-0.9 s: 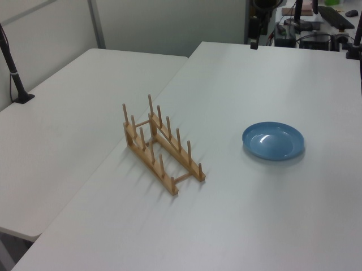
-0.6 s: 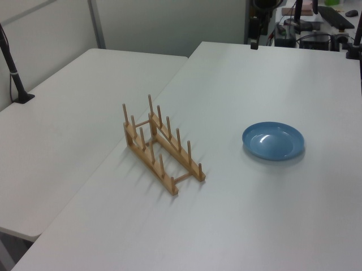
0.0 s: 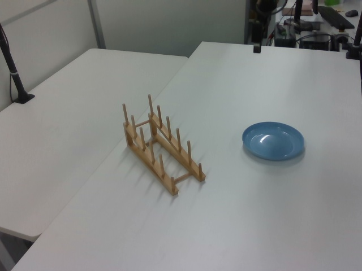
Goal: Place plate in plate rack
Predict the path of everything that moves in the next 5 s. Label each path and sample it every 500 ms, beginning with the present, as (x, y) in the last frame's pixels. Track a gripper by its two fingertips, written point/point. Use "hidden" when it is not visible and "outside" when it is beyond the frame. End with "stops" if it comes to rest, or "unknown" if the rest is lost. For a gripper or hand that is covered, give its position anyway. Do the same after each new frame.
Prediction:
blue plate: (273, 141) (273, 141) (273, 141) (263, 140) (257, 132) (252, 132) (223, 96) (184, 84) (167, 98) (166, 112) (169, 120)
gripper: (263, 40)/(258, 54) (257, 85)/(262, 99) (256, 119)/(259, 127) (257, 123)/(257, 124) (250, 106)/(251, 106) (250, 111)/(250, 111) (229, 72)/(229, 72) (200, 60)/(200, 61) (186, 70)/(185, 71) (183, 82)/(182, 83) (186, 91)/(185, 92)

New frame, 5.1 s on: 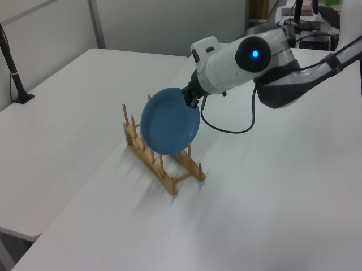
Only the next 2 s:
blue plate: (170, 121) (170, 130) (169, 139) stops
gripper: (186, 91)/(185, 92) (186, 99)/(185, 102) (185, 95)/(182, 106) (203, 61)/(188, 79) (250, 41)/(239, 53)

